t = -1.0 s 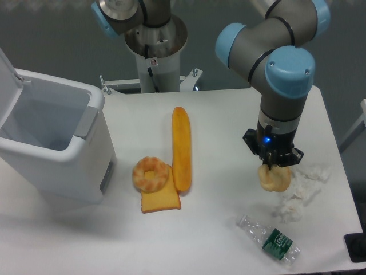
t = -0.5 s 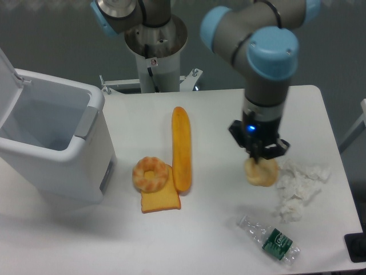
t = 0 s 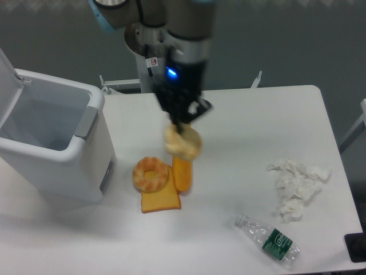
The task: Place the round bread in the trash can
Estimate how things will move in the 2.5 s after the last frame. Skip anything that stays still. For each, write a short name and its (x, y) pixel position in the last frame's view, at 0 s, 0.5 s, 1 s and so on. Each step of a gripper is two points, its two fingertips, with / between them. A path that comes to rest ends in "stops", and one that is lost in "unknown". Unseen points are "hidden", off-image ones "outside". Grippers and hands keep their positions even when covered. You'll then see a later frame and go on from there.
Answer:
round bread roll: (183, 142) (116, 122) (49, 102) hidden hidden hidden
robot gripper: (180, 132)/(185, 126) (117, 114)/(115, 106) (54, 95)/(45, 86) (86, 97)/(90, 95) (144, 105)/(169, 112) (189, 111)/(230, 125)

